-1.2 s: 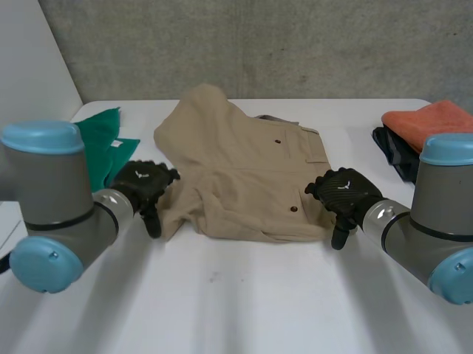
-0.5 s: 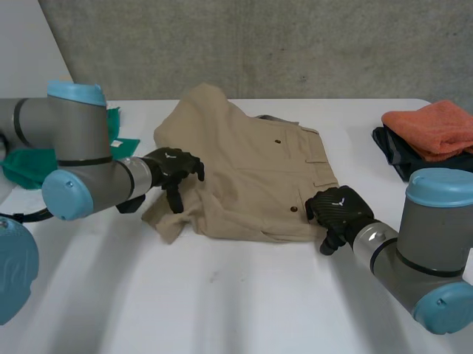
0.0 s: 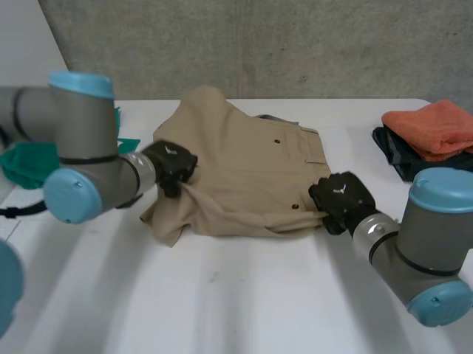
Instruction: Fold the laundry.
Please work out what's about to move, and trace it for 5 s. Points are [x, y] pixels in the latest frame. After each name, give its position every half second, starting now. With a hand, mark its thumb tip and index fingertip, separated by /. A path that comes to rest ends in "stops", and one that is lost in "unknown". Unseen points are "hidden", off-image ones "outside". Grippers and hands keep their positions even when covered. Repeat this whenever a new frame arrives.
tan shorts: [240, 174] [233, 70] [234, 128] [235, 185] [235, 220] [233, 219] [234, 226] [236, 228] [241, 216] [261, 235] [277, 260]
left robot hand: [173, 194]/[186, 179] outside outside outside [136, 195]/[152, 140] [141, 259]/[159, 216] [137, 293]/[162, 250] [127, 327]/[157, 267] [140, 323]/[163, 276] [148, 315]/[174, 278] [145, 327]/[180, 286]
right robot hand: [329, 224]/[319, 209] outside outside outside [343, 221]/[312, 174] [340, 237]/[321, 212] [347, 257]/[333, 245] [332, 240]/[321, 226] [326, 211]/[320, 195] [359, 253]/[343, 237] [385, 302]/[358, 286]

